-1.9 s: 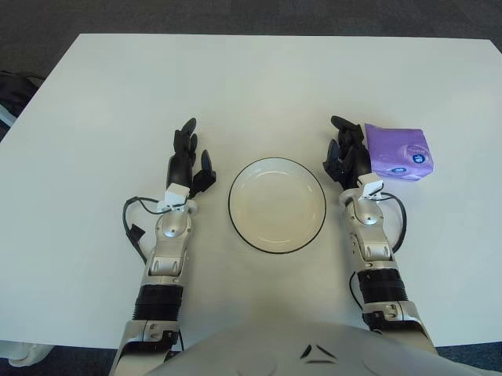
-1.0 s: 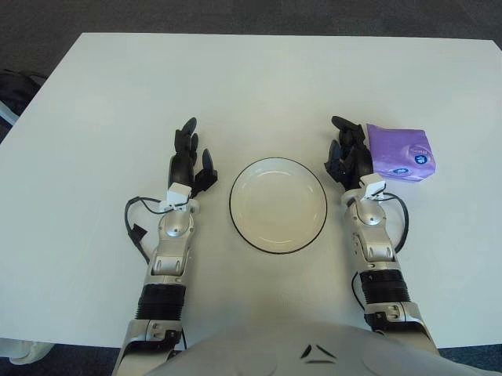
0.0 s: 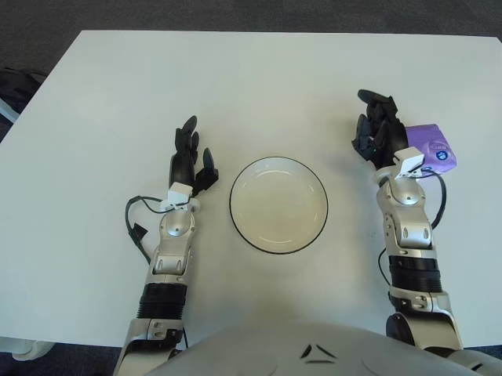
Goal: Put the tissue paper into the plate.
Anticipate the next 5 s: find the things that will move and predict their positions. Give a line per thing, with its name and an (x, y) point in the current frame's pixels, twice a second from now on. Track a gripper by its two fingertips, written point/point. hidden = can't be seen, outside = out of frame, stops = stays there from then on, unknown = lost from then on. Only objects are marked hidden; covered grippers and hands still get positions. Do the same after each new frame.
right gripper: (362, 115)/(358, 92) (388, 85)/(384, 68) (424, 43)/(427, 25) (432, 39)/(456, 5) (414, 79)/(423, 28) (403, 130)/(406, 64) (401, 138)/(391, 73) (406, 150)/(388, 90) (414, 156)/(389, 96) (420, 160)/(390, 98) (419, 163)/(390, 101)

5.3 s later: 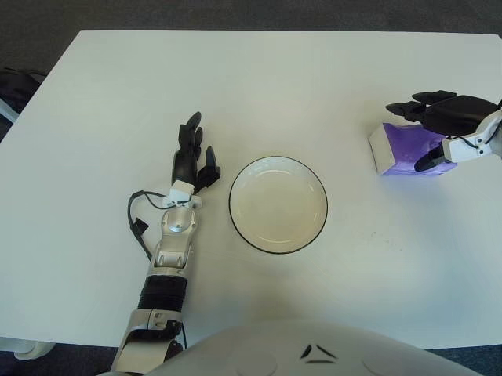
purple tissue pack: (413, 150) (413, 150) (408, 148) (408, 148) (407, 149) (405, 146) (403, 142) (399, 139) (385, 124) (357, 90) (351, 72)
right gripper: (416, 168)/(387, 107) (409, 176)/(382, 118) (394, 178)/(370, 121) (394, 177)/(370, 121) (394, 177)/(369, 121) (392, 174)/(369, 123) (383, 169)/(374, 123) (376, 165)/(375, 120) (361, 151)/(365, 104) (331, 120)/(340, 67) (324, 103)/(339, 44)

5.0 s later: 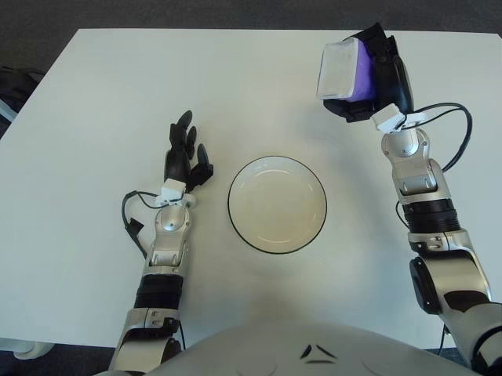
purple tissue pack: (351, 72) (325, 58) (307, 62) (294, 99) (283, 130) (284, 139) (285, 147) (283, 156) (279, 171) (279, 185) (276, 191)
right gripper: (324, 103)/(339, 44) (298, 96)/(312, 21) (279, 107)/(291, 22) (273, 141)/(273, 62) (269, 171)/(258, 95) (272, 178)/(258, 105) (275, 186)/(258, 115) (276, 195)/(256, 125) (276, 210)/(251, 143) (279, 224)/(250, 158) (276, 230)/(246, 164)

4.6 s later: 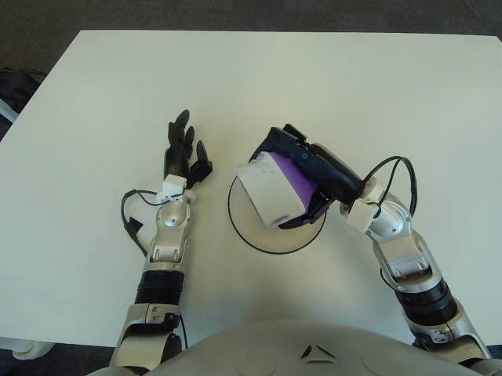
purple tissue pack: (279, 188) (275, 192) (269, 195) (266, 194) (275, 190) stops
right gripper: (279, 226)/(249, 161) (275, 231)/(245, 164) (274, 232)/(238, 159) (277, 228)/(232, 144) (279, 225)/(235, 140) (288, 208)/(243, 125) (306, 159)/(277, 84) (346, 105)/(330, 47) (387, 94)/(353, 54) (385, 105)/(349, 68) (377, 120)/(345, 85)

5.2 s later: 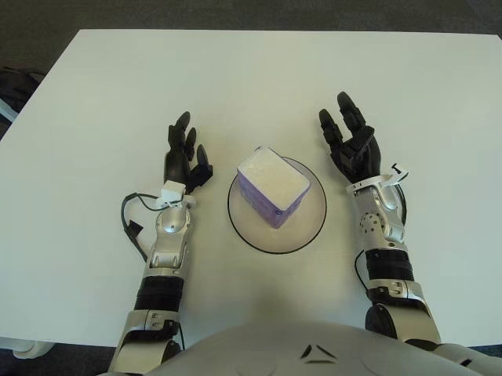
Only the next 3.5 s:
right gripper: (371, 128)/(341, 93) (360, 134)/(344, 95) (349, 140)/(347, 96) (343, 142)/(349, 96) (342, 138)/(350, 92) (341, 136)/(350, 91) stops

